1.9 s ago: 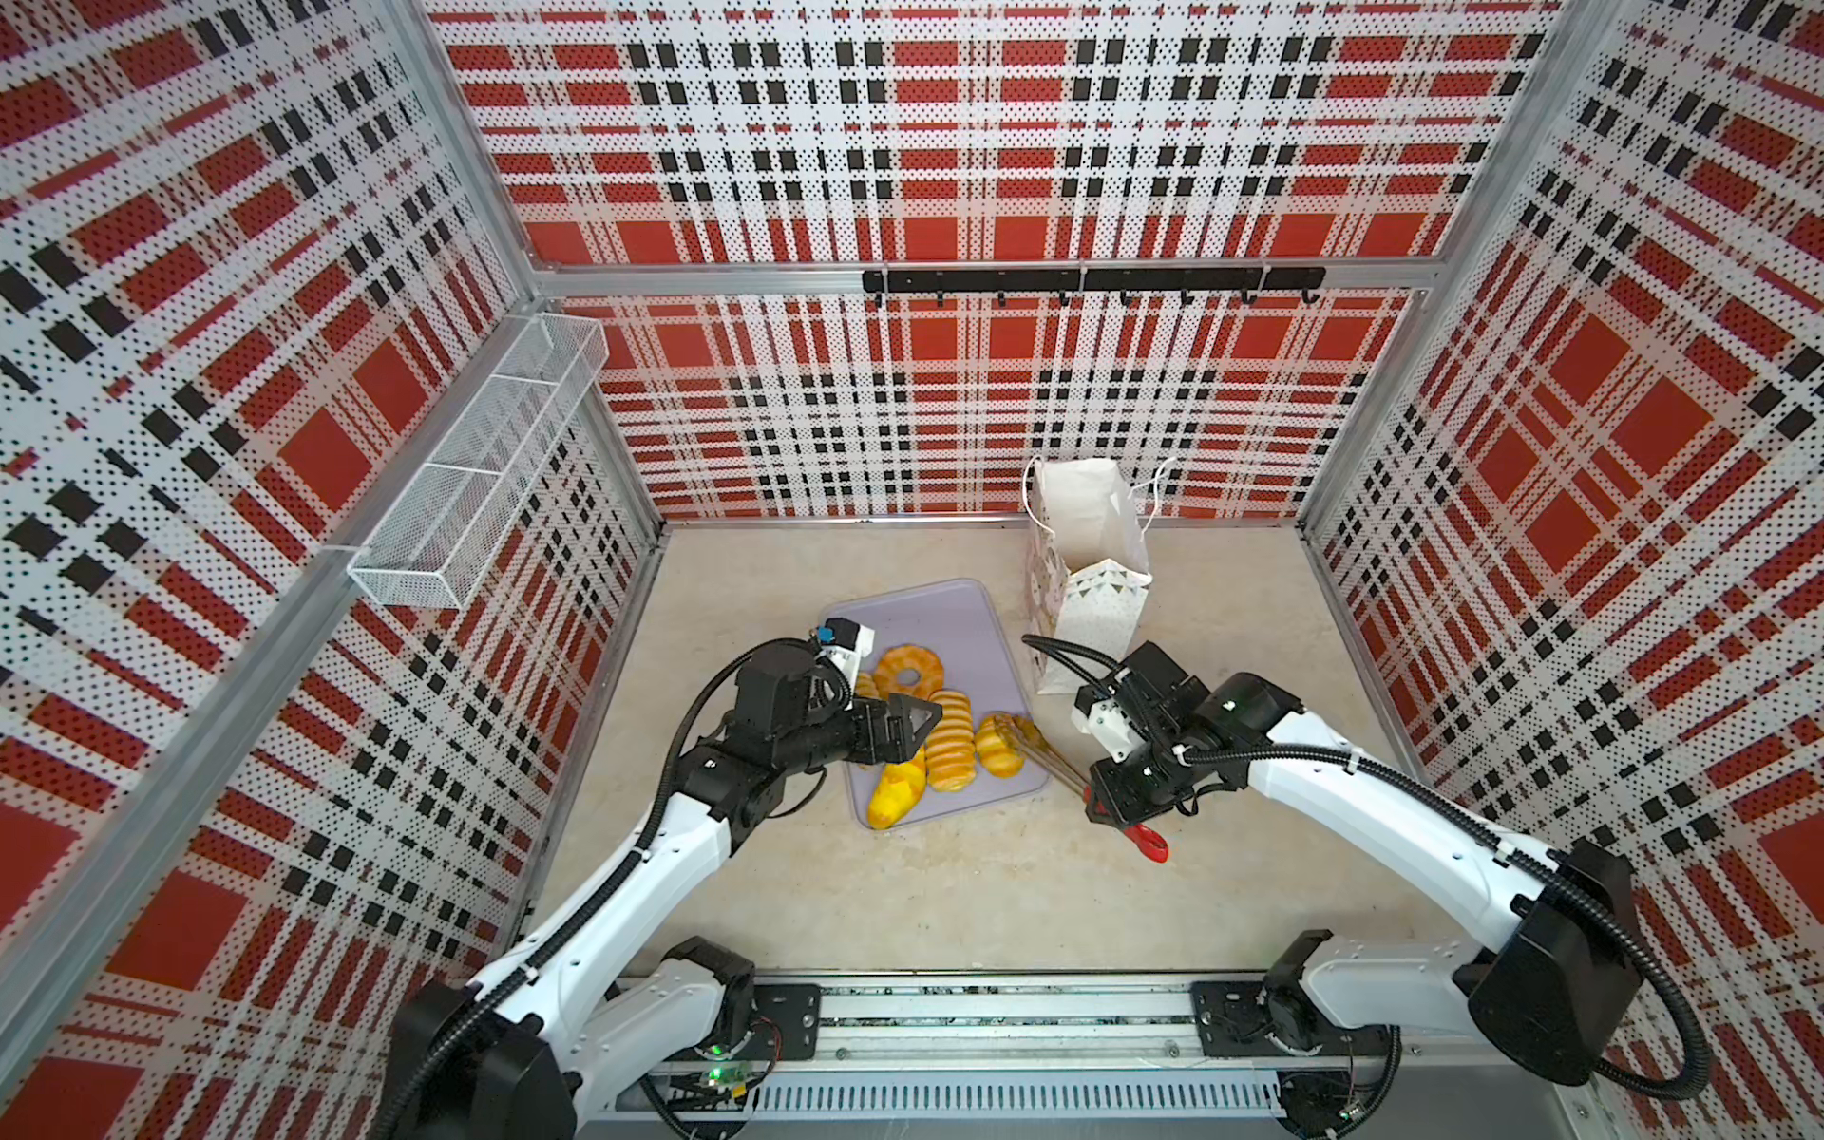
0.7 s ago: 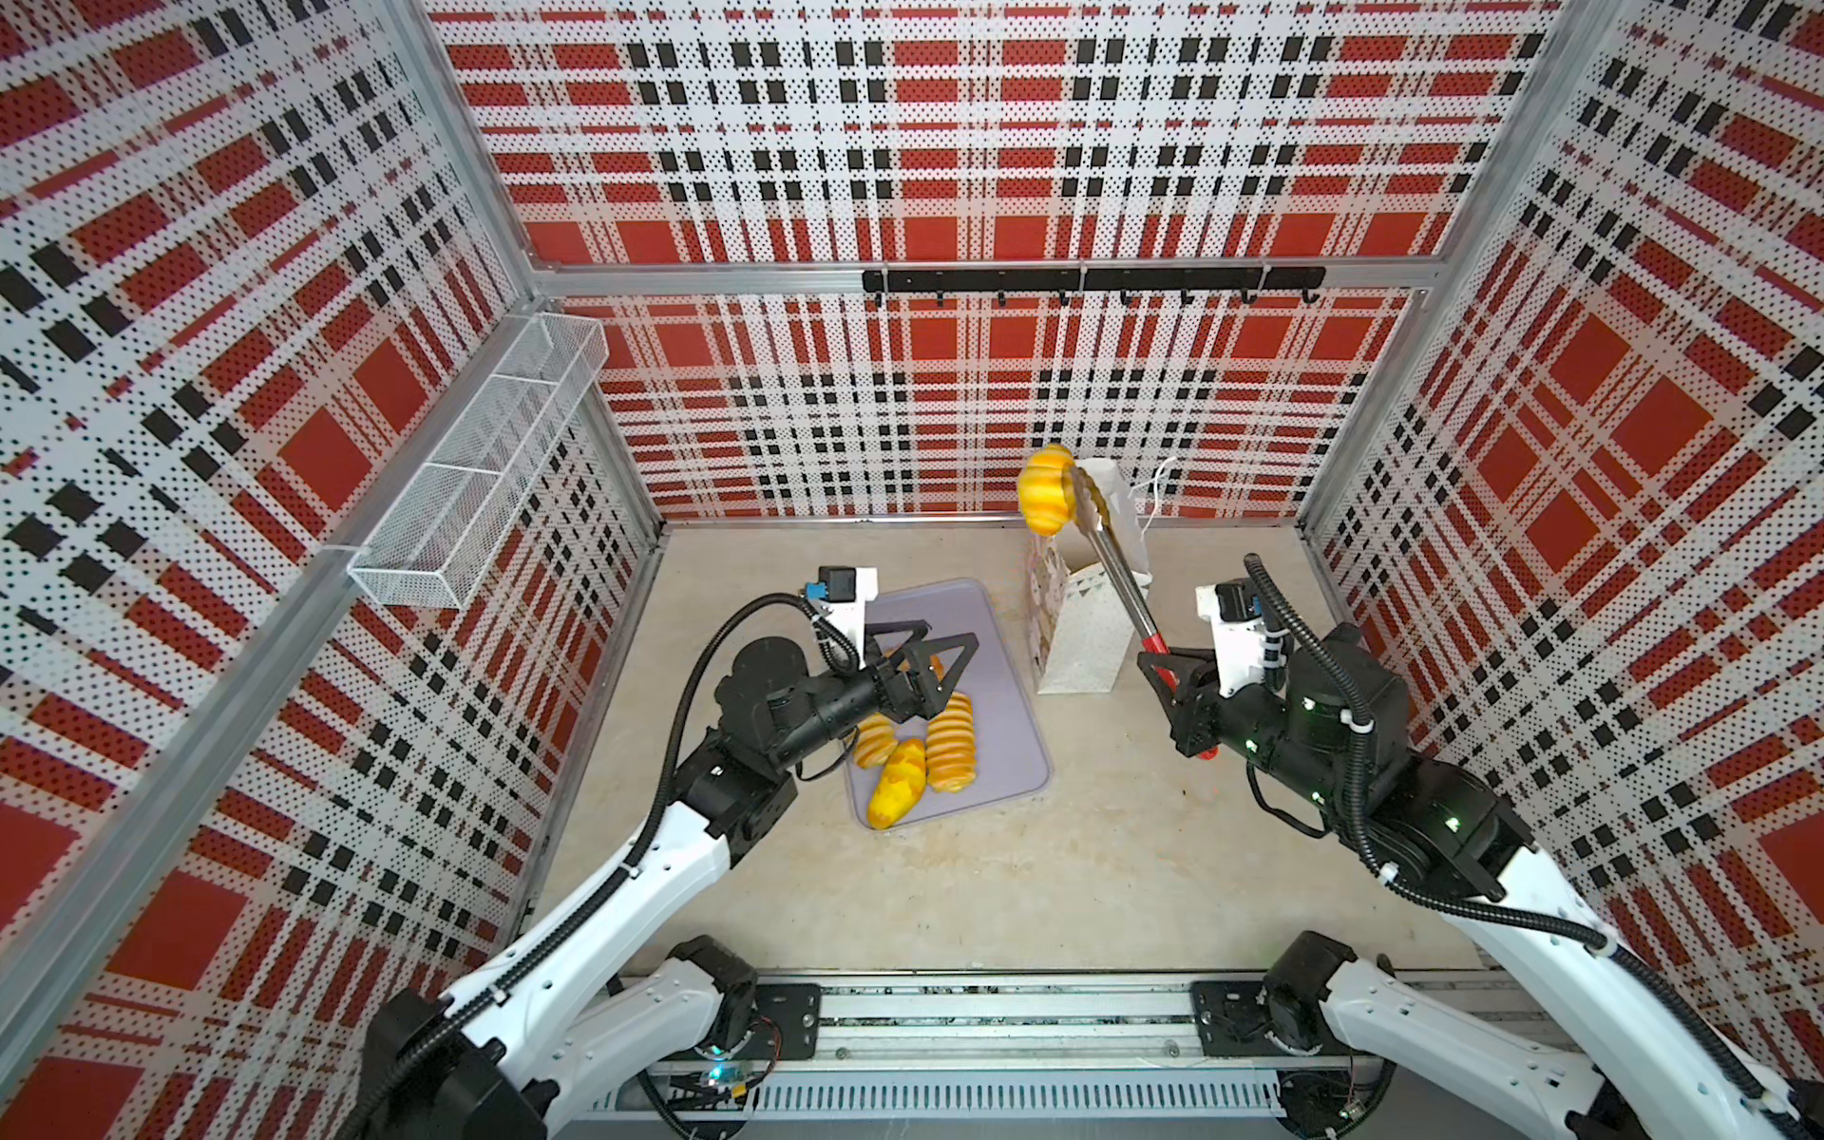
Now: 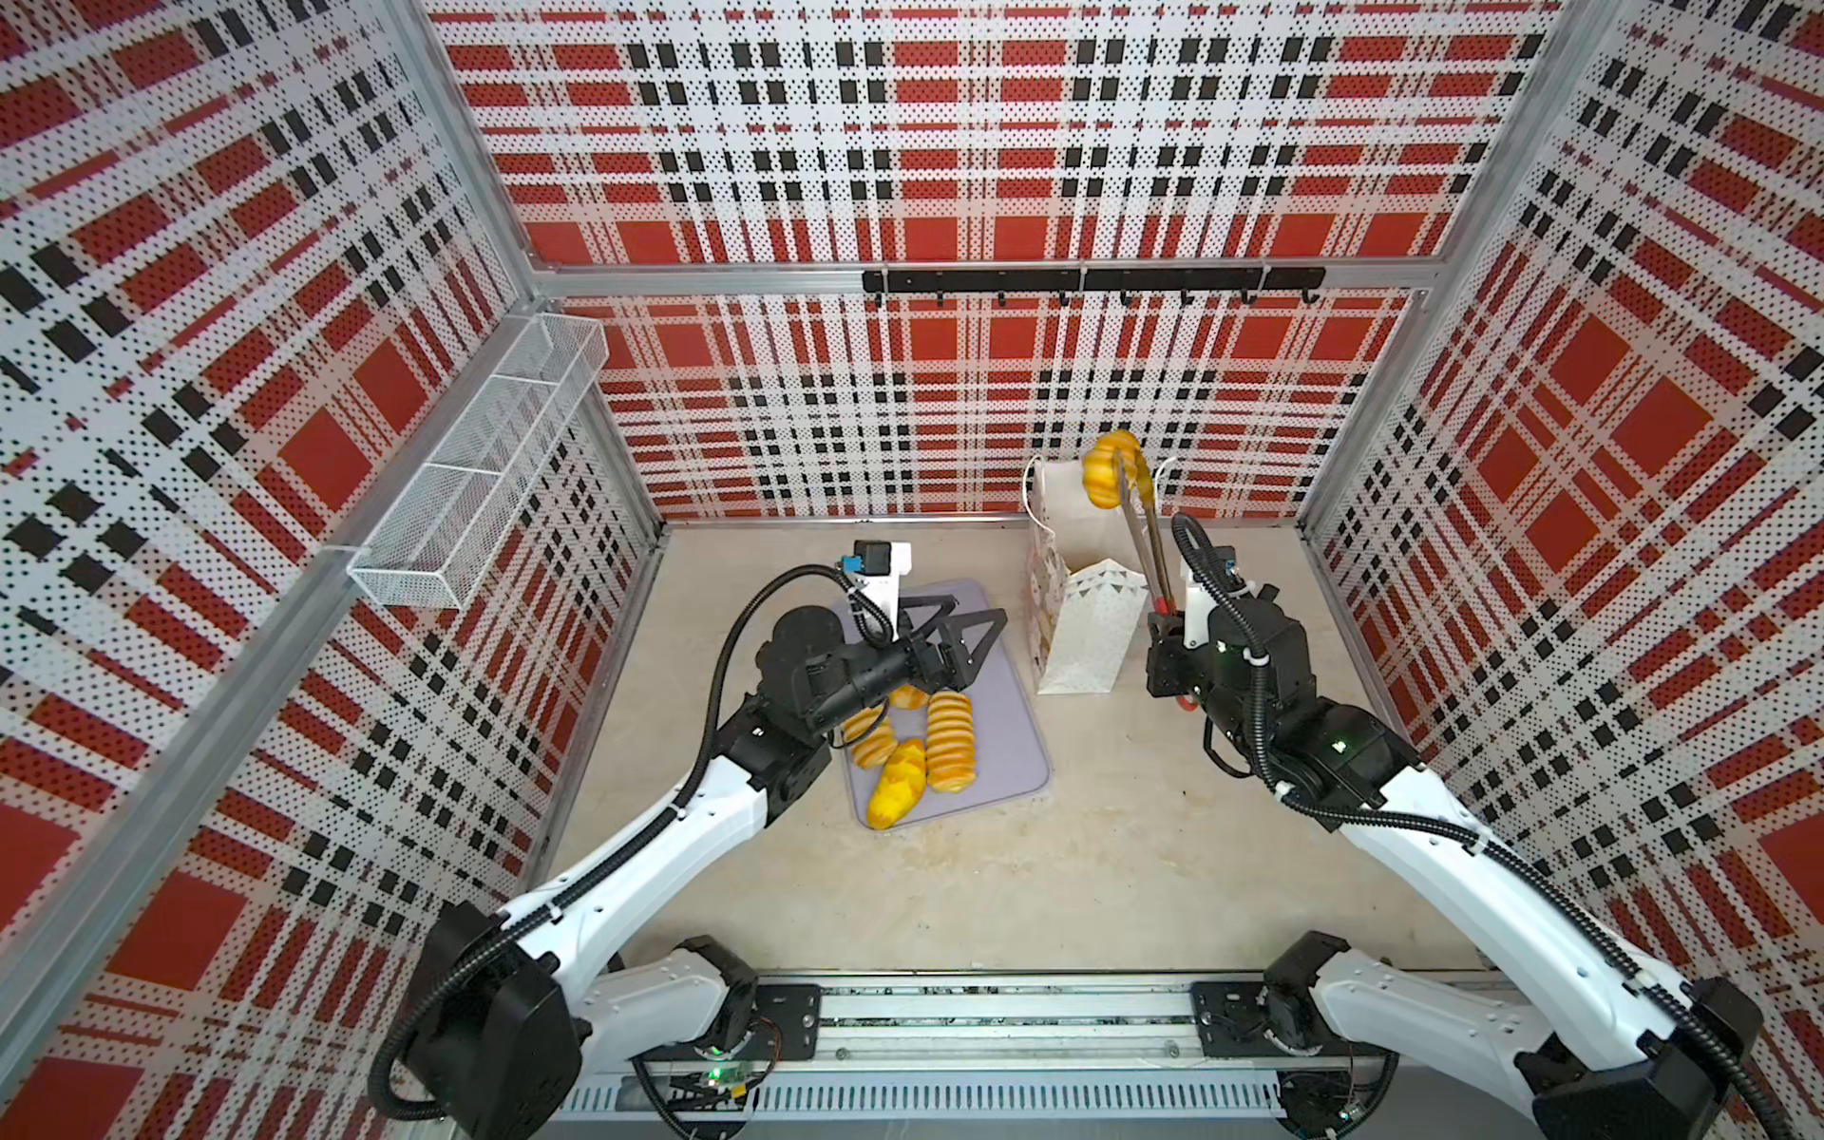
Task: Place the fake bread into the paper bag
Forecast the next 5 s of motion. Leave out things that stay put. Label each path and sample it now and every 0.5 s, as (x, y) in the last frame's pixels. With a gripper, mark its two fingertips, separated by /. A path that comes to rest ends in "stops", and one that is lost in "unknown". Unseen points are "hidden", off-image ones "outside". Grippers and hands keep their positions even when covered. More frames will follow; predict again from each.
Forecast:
metal tongs with red handle: (1157, 576) (1140, 587) (1131, 587) (1125, 578) (1124, 569) (1118, 557) (1056, 554) (986, 555) stops
robot's left gripper: (955, 601)/(1004, 617) (971, 598)/(1017, 614) (994, 603)/(1036, 621) (1018, 588)/(1057, 607) (1020, 588)/(1060, 608) (1017, 585)/(1055, 603) (994, 567)/(1027, 599) (989, 563)/(1007, 579) (1002, 564)/(1005, 569) stops
robot's right gripper: (1153, 616)/(1171, 615) (1139, 633)/(1162, 630) (1129, 633)/(1153, 631) (1119, 635)/(1141, 631) (1125, 625)/(1143, 621) (1120, 622)/(1131, 617) (1069, 606)/(1073, 602) (1000, 628)/(1001, 621) (988, 621)/(989, 606) (1005, 627)/(1006, 604) (985, 645)/(985, 633)

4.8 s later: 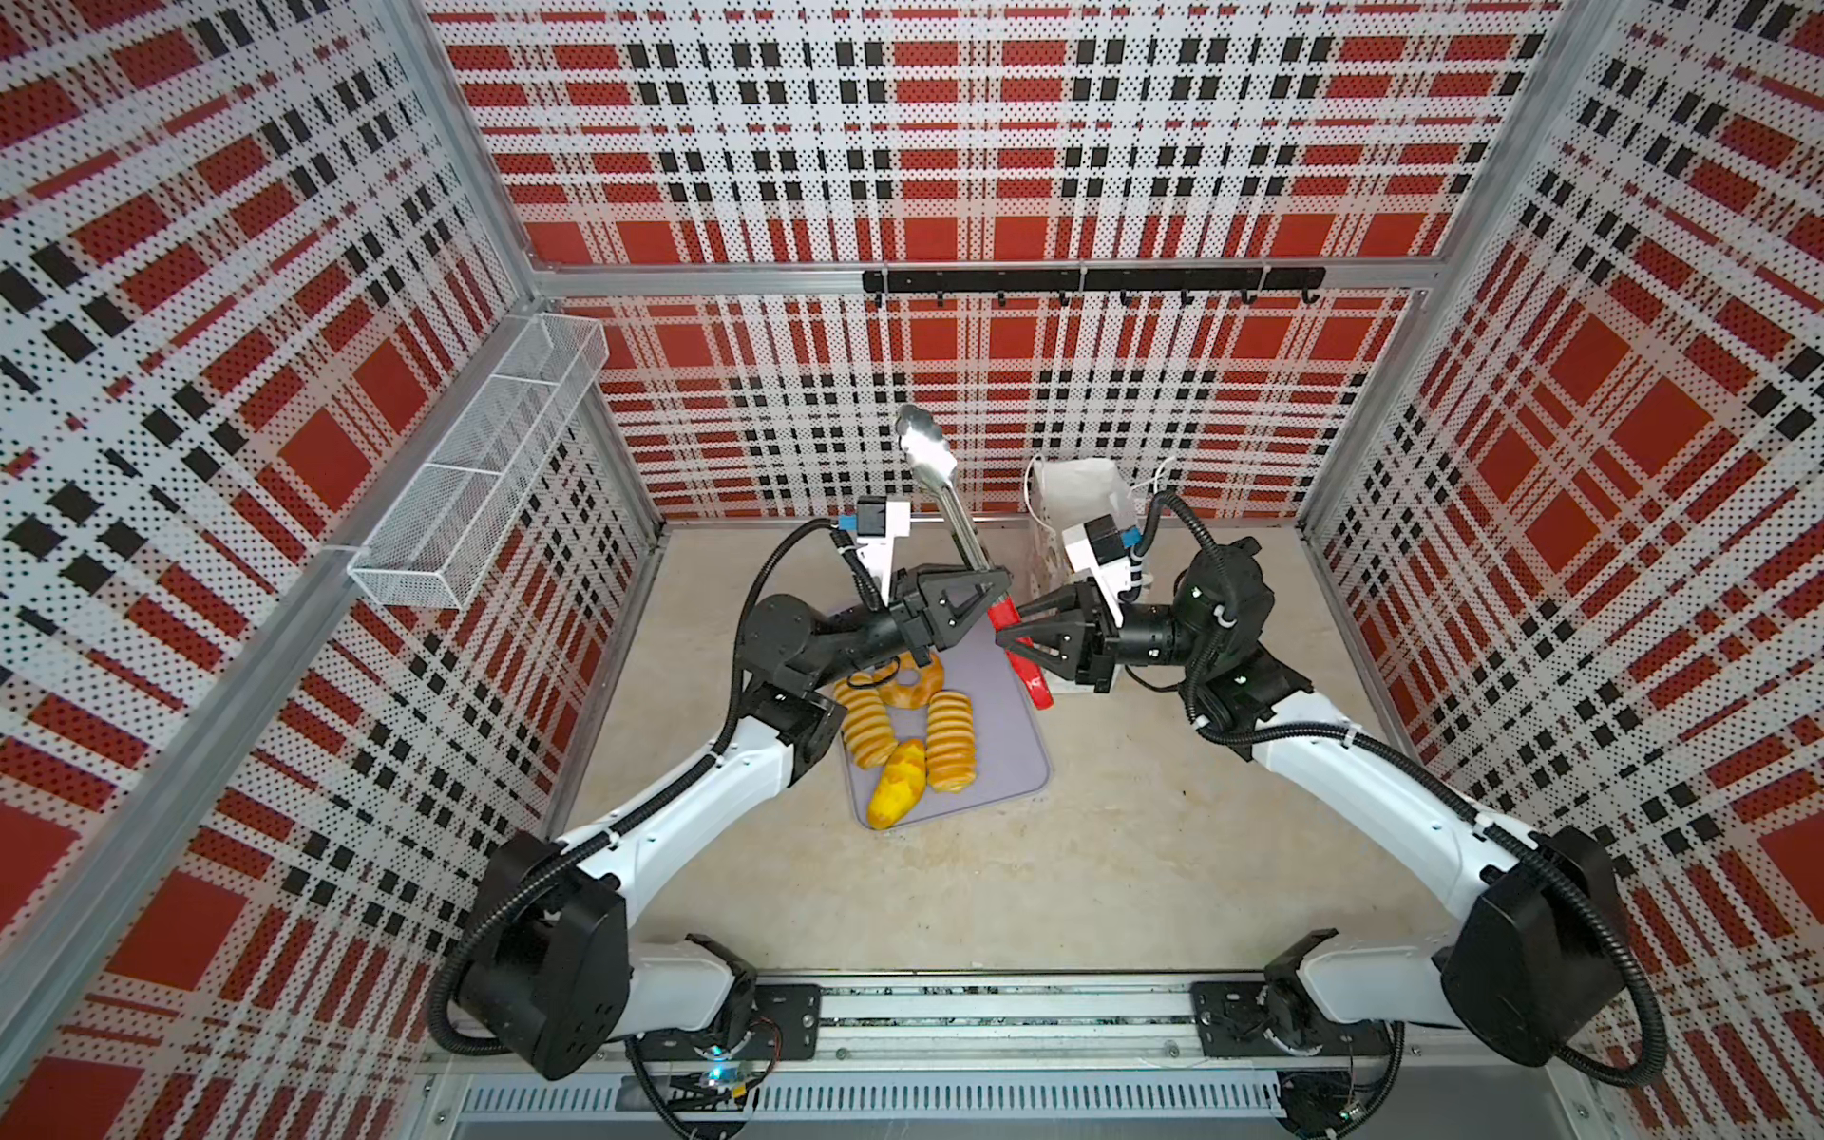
metal tongs with red handle: (972, 553) (983, 571) (1038, 614) (1055, 677) (1059, 743) (1058, 754) (1055, 744) (1052, 738) (1058, 757) stops
robot's left gripper: (1005, 572)/(1007, 576) (998, 565)/(1006, 583) (868, 579)/(925, 593) (854, 630)/(919, 634) (861, 659)/(927, 661) (840, 690)/(907, 689) (832, 689)/(895, 685) (857, 682)/(915, 688) (871, 697)/(930, 701) (869, 706)/(926, 710) (878, 707)/(933, 716)
robot's right gripper: (998, 636)/(997, 623) (985, 647)/(985, 641) (1055, 668)/(1060, 663) (1069, 782)/(1076, 778) (1080, 808)/(1087, 804) (1055, 806)/(1066, 802) (1051, 797)/(1064, 794) (1058, 780)/(1073, 780) (1070, 803)/(1086, 801) stops

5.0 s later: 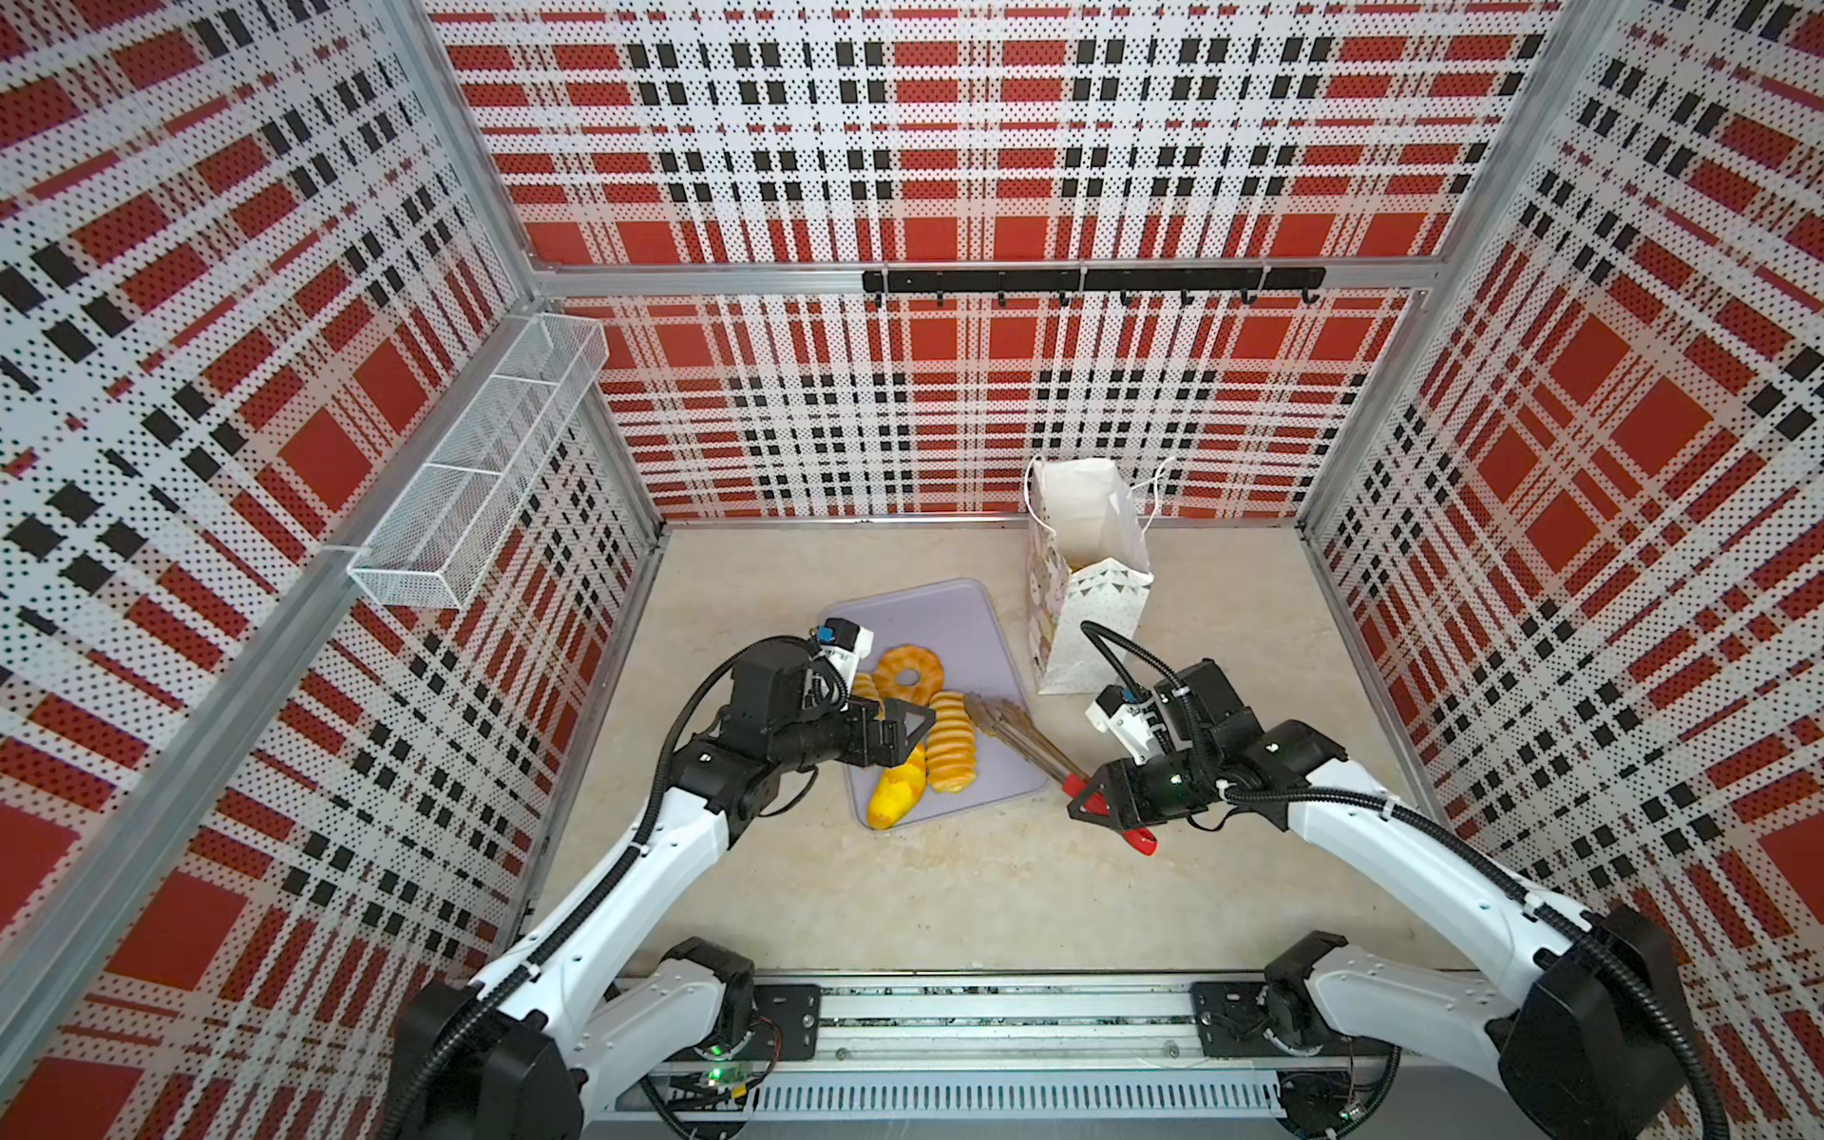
metal tongs with red handle: (1057, 769) (1057, 769) (1057, 772) (1053, 772) (1050, 772) (1040, 778) (1040, 778) (1055, 748) (1079, 663) (1128, 606) (1148, 596)
long ridged bread: (949, 741) (949, 741) (949, 741) (949, 741) (949, 741) (949, 739) (952, 729) (959, 658) (1005, 531) (1081, 467) (1120, 467)
robot's left gripper: (879, 707)/(933, 716) (881, 721)/(933, 727) (874, 726)/(928, 728) (865, 721)/(921, 721) (864, 722)/(918, 720) (863, 722)/(918, 720) (861, 721)/(917, 719) (856, 687)/(908, 687) (877, 639)/(922, 662) (937, 618)/(990, 647) (941, 599)/(1001, 621)
robot's right gripper: (1072, 811)/(1087, 810) (1070, 811)/(1086, 811) (1071, 813)/(1087, 814) (1066, 803)/(1082, 804) (1062, 807)/(1079, 807) (1053, 819)/(1070, 819) (1052, 822)/(1064, 821) (1070, 808)/(1079, 803) (1092, 731)/(1100, 721) (1121, 674)/(1135, 668) (1136, 658)/(1155, 655)

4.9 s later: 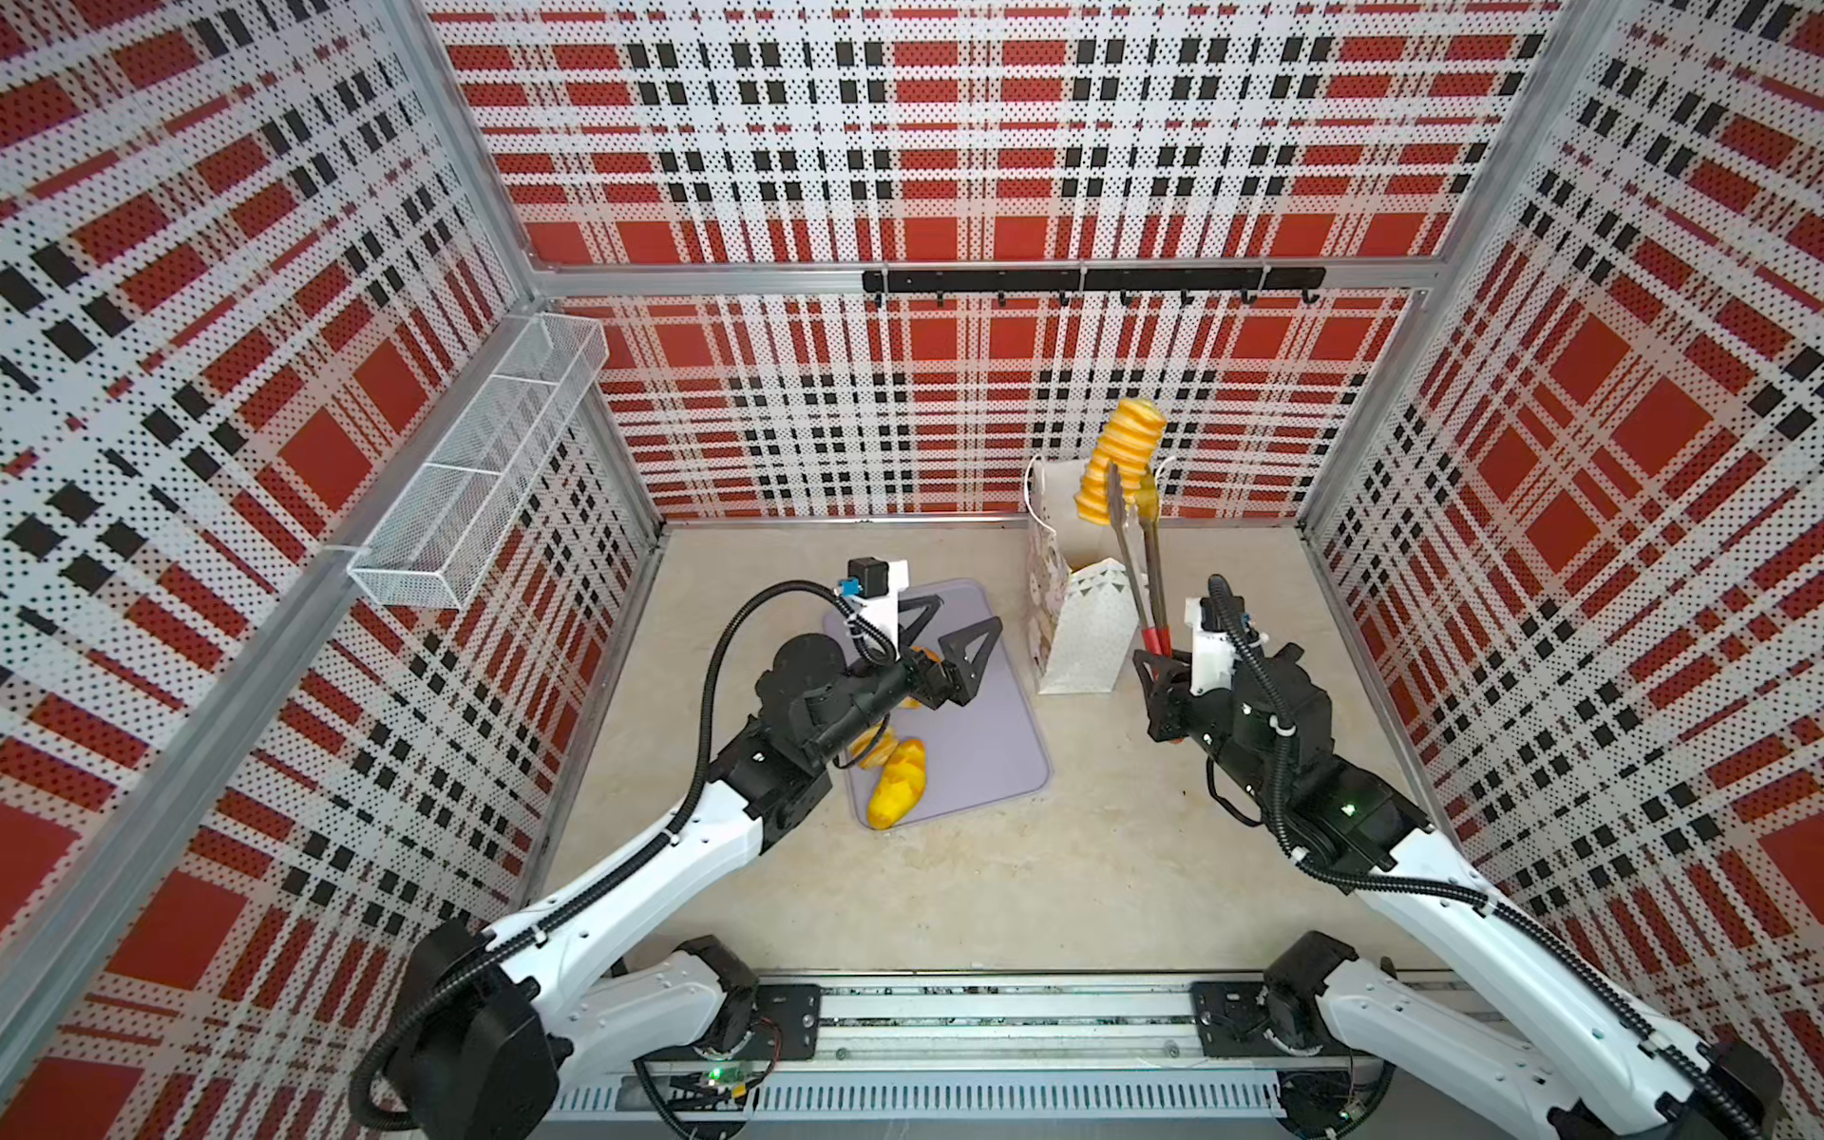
metal tongs with red handle: (1149, 593) (1146, 610) (1143, 607) (1134, 618) (1061, 694) (1032, 735) (1020, 743) (1010, 734) (1000, 721) stops
robot's left gripper: (939, 600)/(999, 623) (947, 596)/(1008, 618) (944, 593)/(1005, 614) (911, 621)/(970, 630) (842, 649)/(898, 640) (798, 703)/(852, 674) (803, 712)/(853, 685) (806, 716)/(855, 689) (809, 729)/(857, 700) stops
robot's right gripper: (1136, 654)/(1154, 652) (1138, 666)/(1161, 662) (1133, 664)/(1156, 660) (1130, 695)/(1149, 684) (1081, 762)/(1096, 748) (1049, 793)/(1064, 781) (1030, 791)/(1046, 783) (1016, 779)/(1034, 772) (1010, 765)/(1028, 758) (1009, 751)/(1027, 746) (1001, 750)/(1017, 744)

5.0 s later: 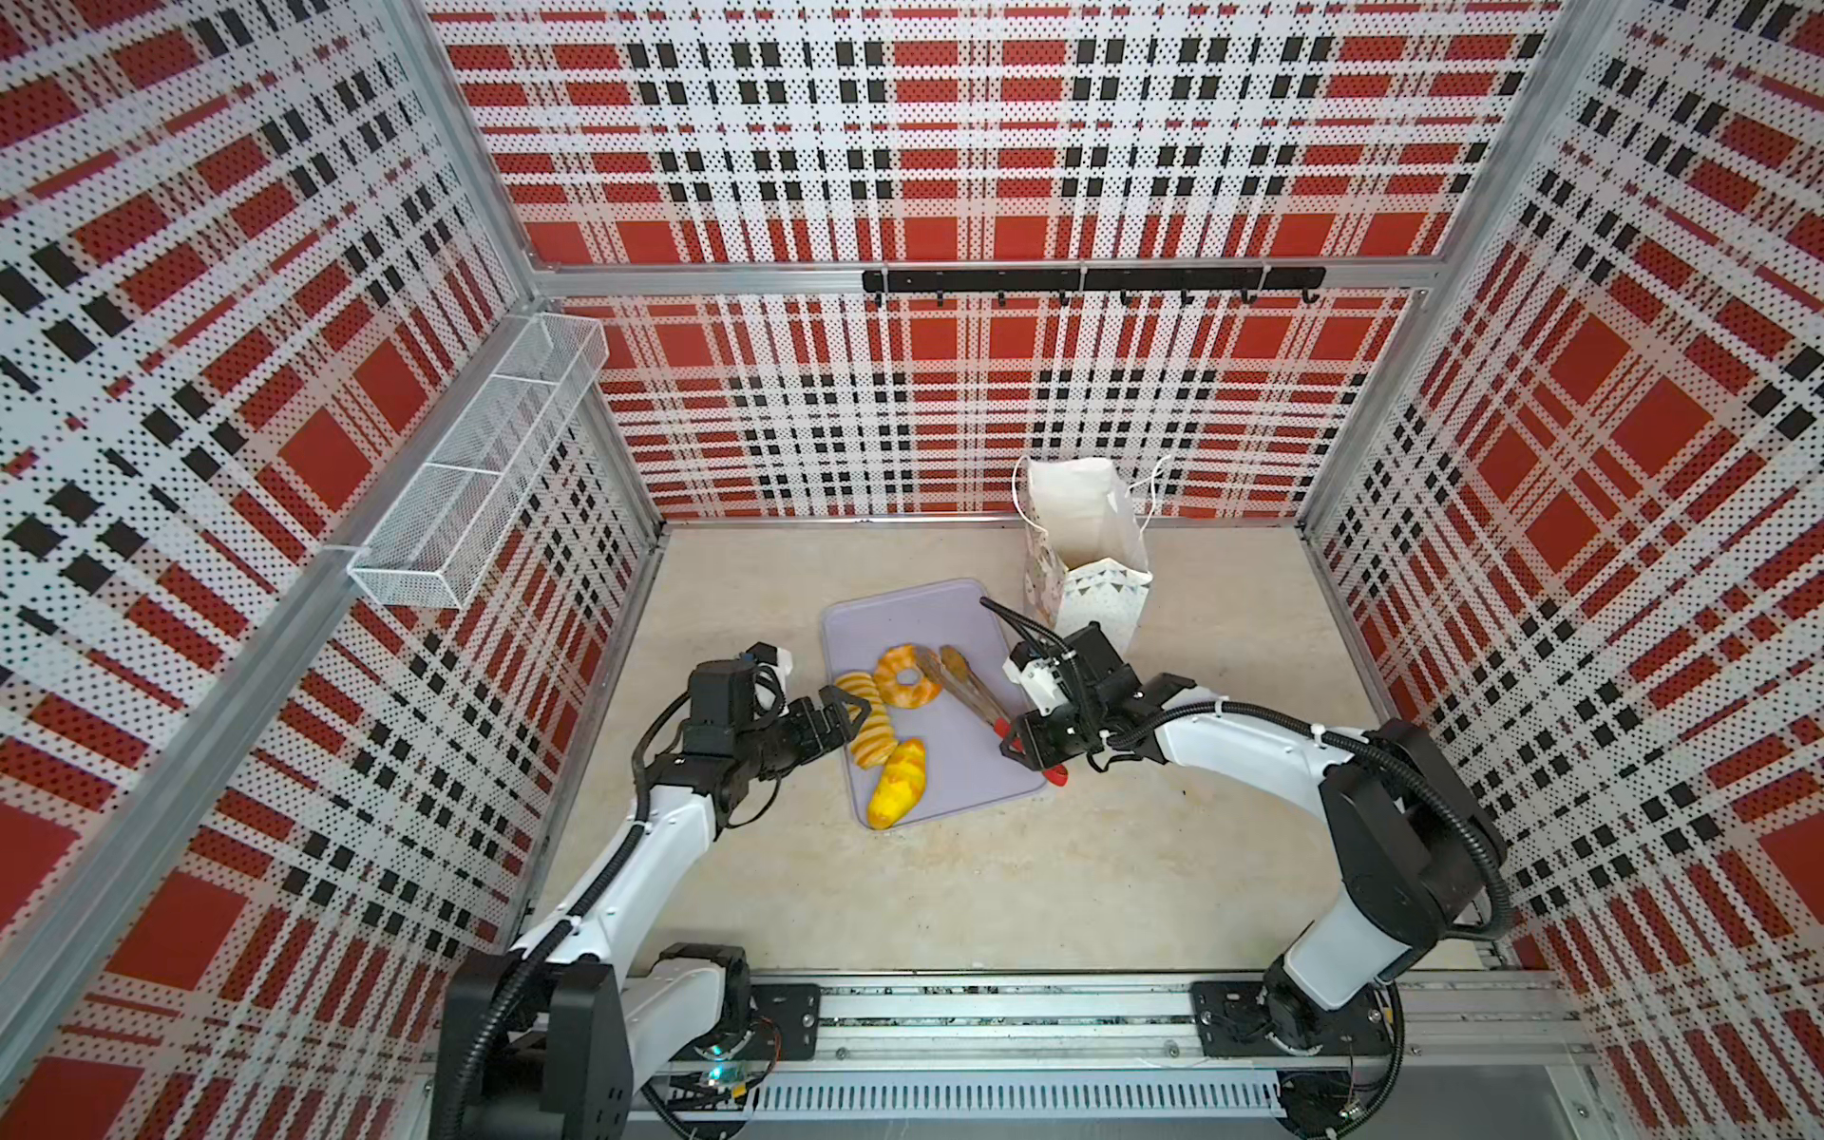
metal tongs with red handle: (1000, 712) (994, 719) (997, 718) (1012, 701) (1032, 670) (1129, 596) (1160, 567) (1160, 579) (1145, 595) (1112, 605) (1047, 666)
ring-shaped bread: (909, 675) (909, 675) (911, 672) (915, 644) (926, 598) (1037, 487) (1100, 462) (1106, 482) (1089, 570) stops
robot's left gripper: (819, 735)/(868, 707) (819, 732)/(867, 705) (818, 728)/(866, 702) (819, 716)/(867, 693) (825, 672)/(868, 659) (901, 618)/(940, 628) (938, 570)/(977, 589) (938, 562)/(980, 581) (940, 561)/(985, 575) (890, 619)/(941, 624) (843, 662)/(897, 651)
robot's right gripper: (1001, 750)/(1017, 744) (998, 759)/(1013, 750) (1009, 759)/(1018, 754) (1029, 747)/(1037, 741) (1054, 728)/(1063, 720) (1133, 666)/(1146, 660) (1161, 631)/(1178, 628) (1159, 634)/(1176, 632) (1146, 644)/(1171, 639) (1128, 663)/(1148, 655) (1064, 728)/(1079, 717)

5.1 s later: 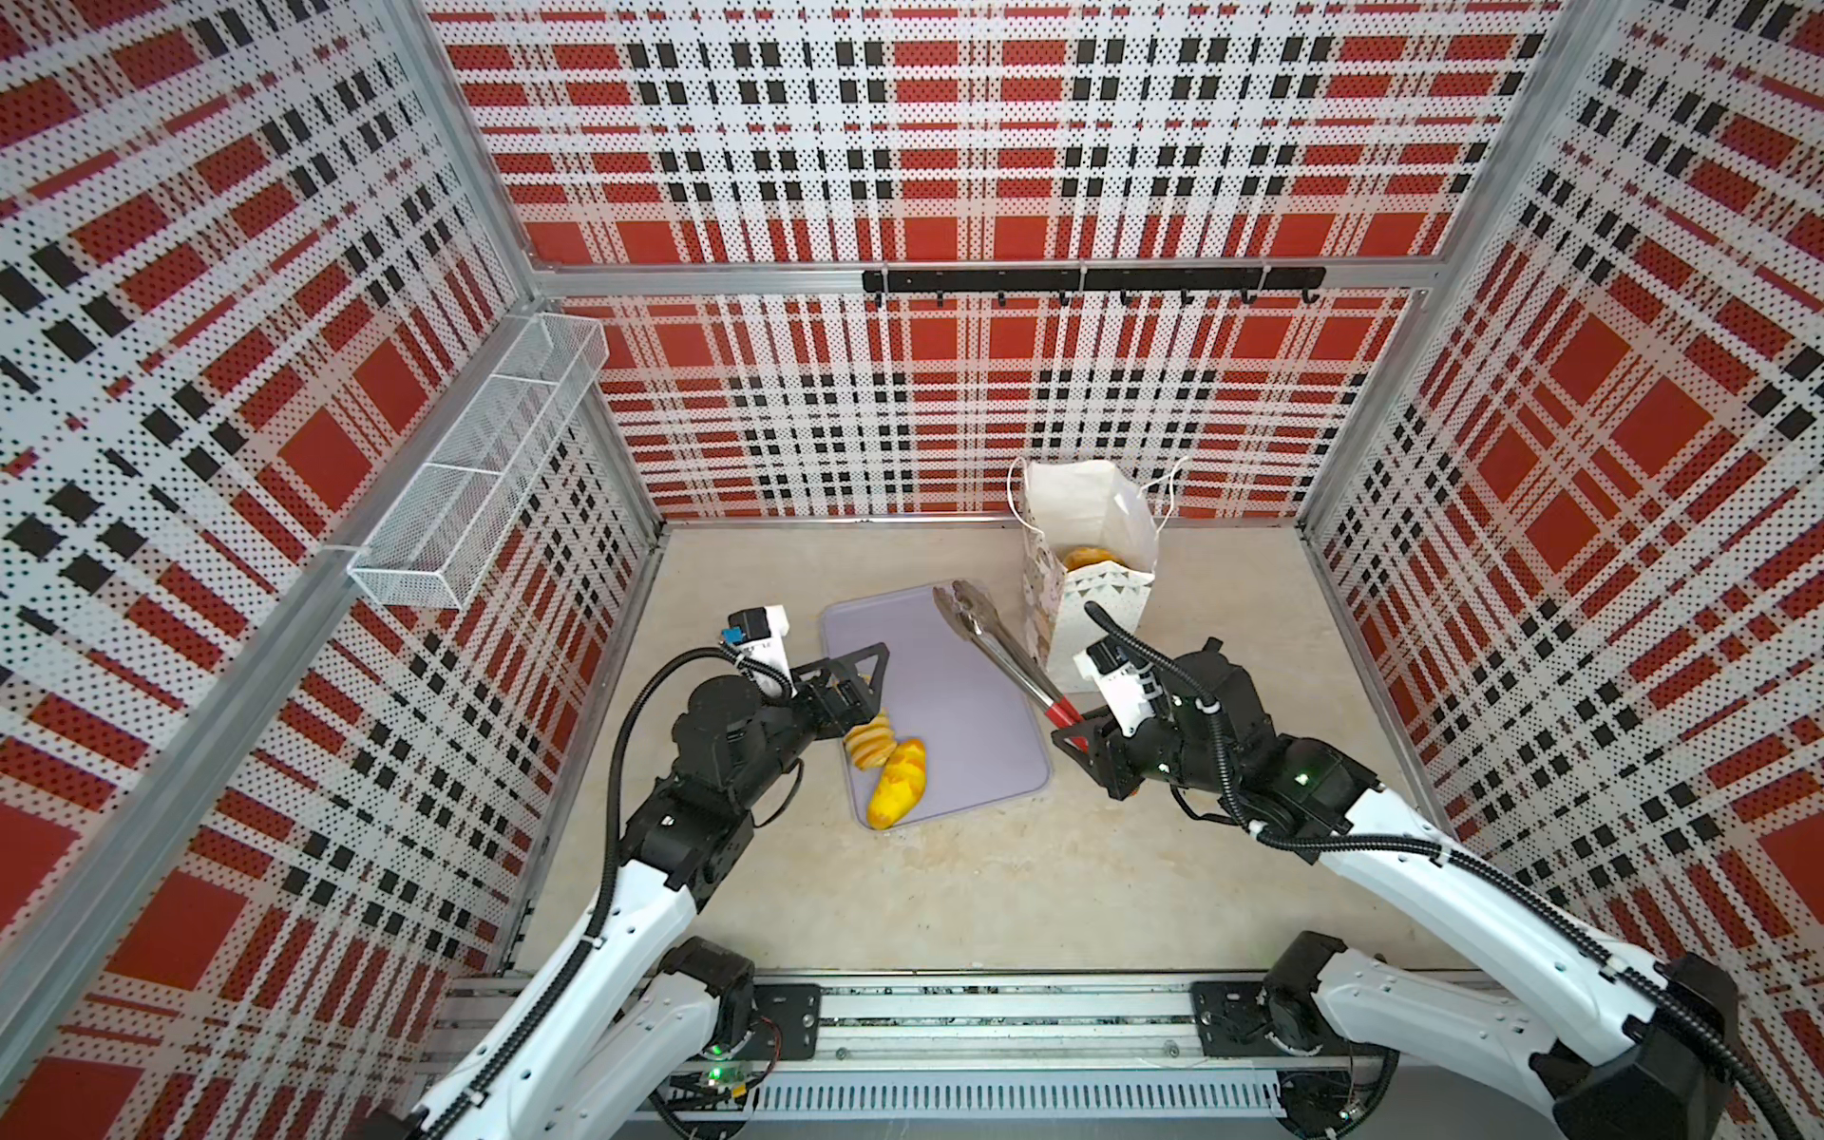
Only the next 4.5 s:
metal tongs with red handle: (1032, 681) (1037, 718) (1019, 753) (1018, 786) (1016, 806) (1016, 825) (1011, 830) stops
robot's left gripper: (831, 663)/(885, 649) (793, 696)/(847, 673) (782, 719)/(837, 695) (798, 731)/(851, 708) (814, 743)/(870, 722) (818, 746)/(876, 726) (825, 748)/(884, 730) stops
robot's right gripper: (1054, 738)/(1068, 727) (1051, 768)/(1065, 759) (1034, 789)/(1047, 779) (1040, 832)/(1053, 823) (1032, 853)/(1048, 848) (1035, 871)/(1052, 867) (1030, 872)/(1046, 868) (1022, 880)/(1039, 875) stops

